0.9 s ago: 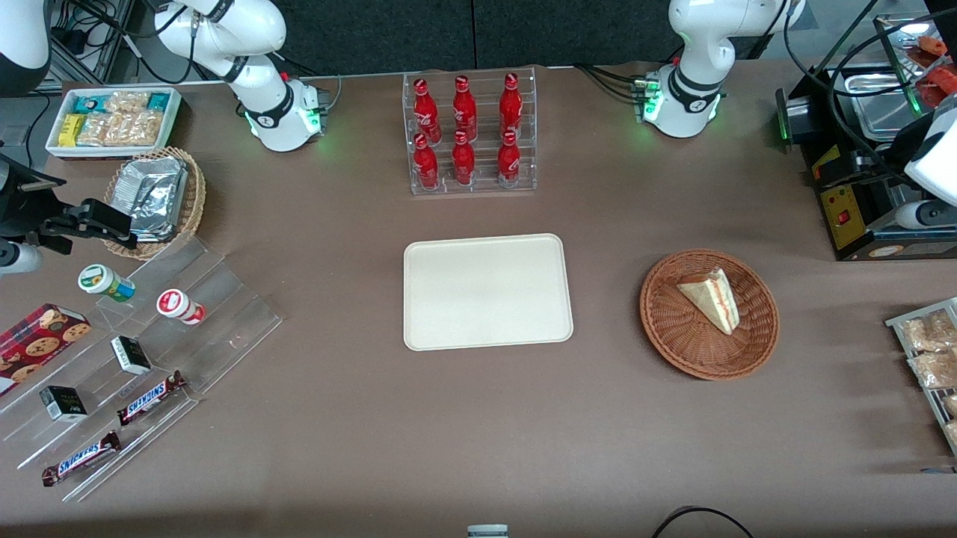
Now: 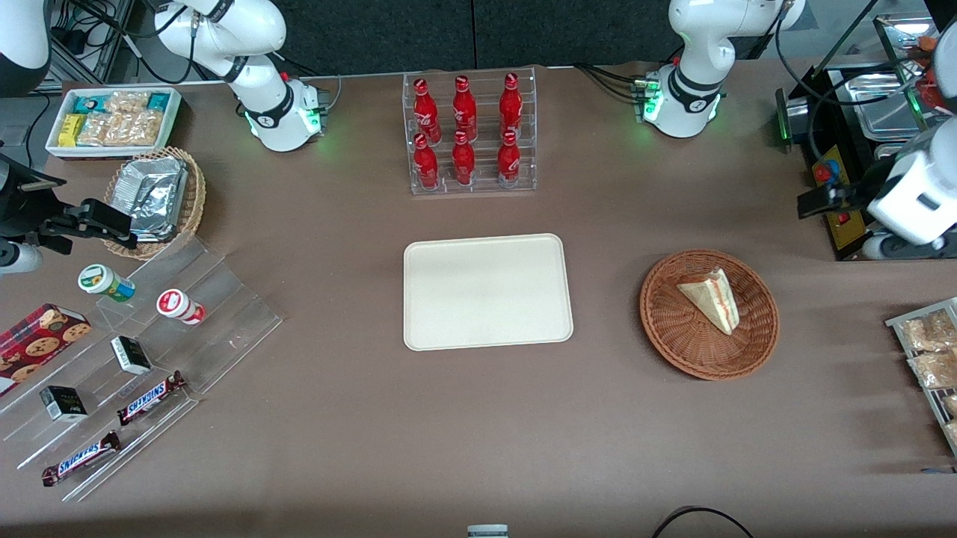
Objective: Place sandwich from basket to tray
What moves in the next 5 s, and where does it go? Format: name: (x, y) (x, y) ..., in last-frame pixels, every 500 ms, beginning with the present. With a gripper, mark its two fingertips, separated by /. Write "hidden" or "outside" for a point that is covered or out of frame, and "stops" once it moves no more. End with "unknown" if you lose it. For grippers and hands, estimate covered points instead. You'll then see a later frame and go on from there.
triangular sandwich: (713, 299) (713, 299) (713, 299) (713, 299) (713, 299) (713, 299) (713, 299) (721, 297) (710, 296) (647, 297) (567, 297)
gripper: (801, 214)/(862, 208) (764, 261)/(814, 247) (729, 288)/(771, 270) (716, 294)/(754, 275) (705, 289)/(741, 270) (701, 291)/(735, 271) (701, 296)/(724, 281) (714, 290)/(724, 284) (716, 284)/(727, 278) (637, 281)/(649, 276) (549, 280)/(561, 276)

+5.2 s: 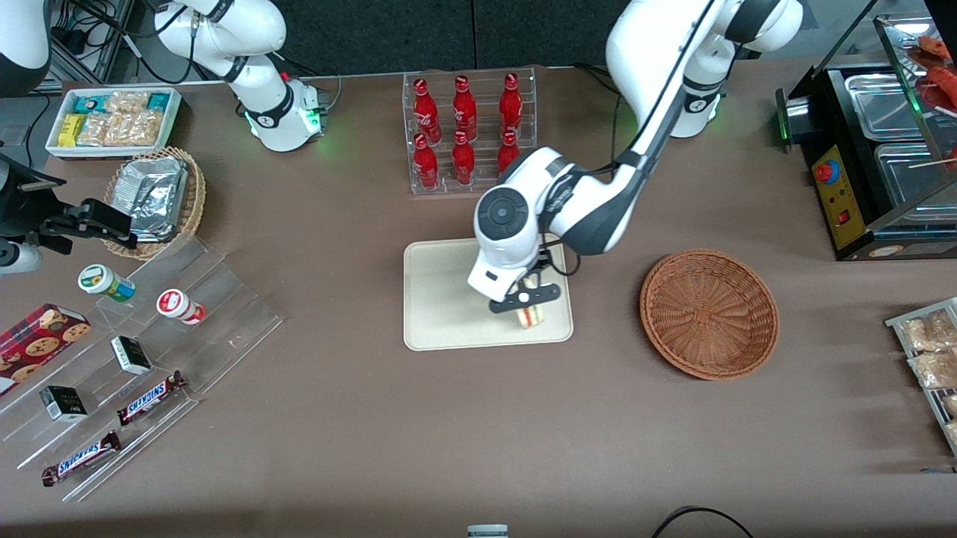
triangular sandwich: (525, 294) (494, 283) (490, 280) stops
gripper: (517, 279)/(528, 276) (487, 267)/(498, 265) (480, 263)/(490, 263) (483, 263)/(493, 262) (469, 263)/(505, 262) (498, 266)/(542, 259) (570, 259)/(620, 244) (650, 241)/(707, 230) (731, 231)/(792, 222) (788, 216)/(851, 207) (797, 200)/(859, 192)

